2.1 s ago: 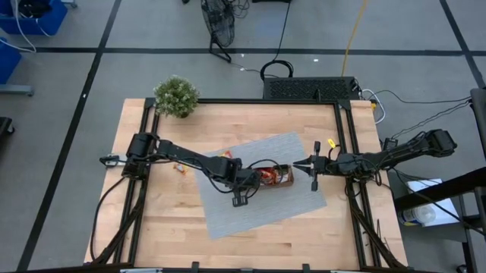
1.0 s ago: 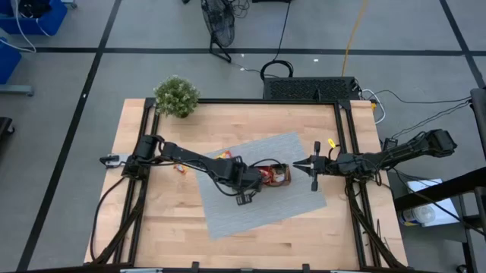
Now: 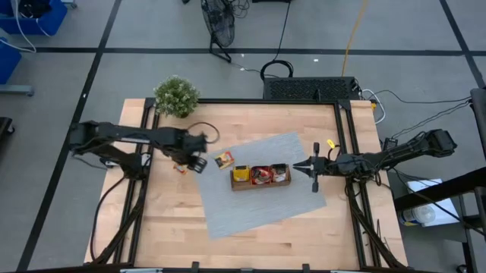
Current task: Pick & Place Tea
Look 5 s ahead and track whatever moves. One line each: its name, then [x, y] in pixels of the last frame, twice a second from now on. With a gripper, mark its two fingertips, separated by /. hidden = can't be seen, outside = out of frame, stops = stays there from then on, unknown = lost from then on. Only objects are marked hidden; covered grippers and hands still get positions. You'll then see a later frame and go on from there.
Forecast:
yellow and red tea packet: [181, 166] [181, 166] [182, 168] [198, 165] [229, 166] [244, 178] [244, 175] stops
robot's left gripper: [188, 163]/[195, 166] [172, 165]/[181, 167] [173, 169]/[182, 170] [185, 165]/[185, 165] [227, 157]/[227, 157] [247, 171]/[247, 171] [245, 170]/[246, 170] [245, 164]/[252, 171] [249, 173]/[253, 182] [244, 169]/[248, 177] [245, 170]/[248, 179]

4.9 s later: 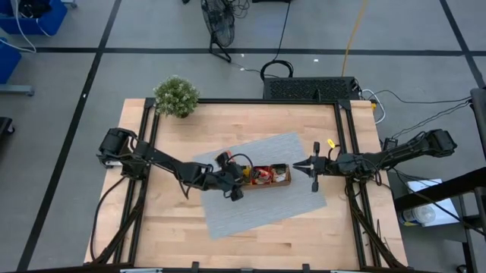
yellow and red tea packet: [245, 173] [245, 173] [246, 178] [245, 182] [241, 183] stops
robot's left gripper: [245, 168]/[248, 177] [245, 171]/[248, 179] [248, 182]/[248, 183] [247, 183]/[247, 183] [238, 177]/[239, 177] [241, 180]/[241, 180] [237, 172]/[241, 178] [226, 161]/[233, 169] [226, 154]/[232, 161] [221, 159]/[227, 167] [214, 160]/[220, 167]

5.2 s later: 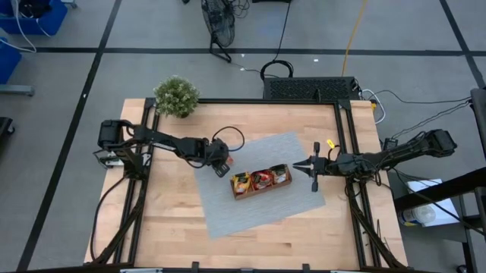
yellow and red tea packet: [223, 161] [221, 165] [220, 166] [219, 166] [219, 167] [222, 170] [237, 183] hidden hidden hidden hidden
robot's left gripper: [214, 162]/[218, 166] [217, 164]/[217, 164] [226, 156]/[229, 166] [219, 162]/[226, 172] [218, 167]/[226, 175] [217, 171]/[217, 172] [243, 182]/[243, 183] [245, 187]/[245, 189] [244, 181]/[247, 193] [247, 187]/[250, 197] [251, 191]/[251, 191]

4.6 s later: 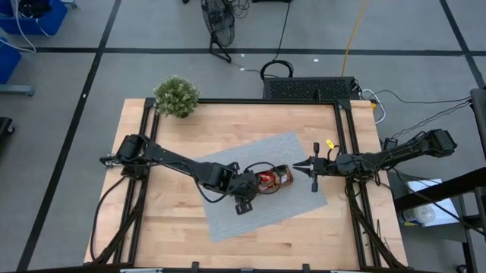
robot's left gripper: [247, 186]/[249, 193] [251, 193]/[251, 193] [248, 192]/[249, 193] [251, 194]/[252, 194] [239, 172]/[240, 175] [214, 169]/[214, 171] [201, 182]/[200, 184] [193, 176]/[192, 178] [196, 163]/[196, 165] stops
robot's right gripper: [292, 166]/[292, 165] [292, 166]/[292, 165] [292, 166]/[292, 165] [292, 166]/[292, 165] [293, 165]/[293, 164] [297, 164]/[297, 163] [305, 161]/[305, 160] [306, 167]/[306, 167] stops

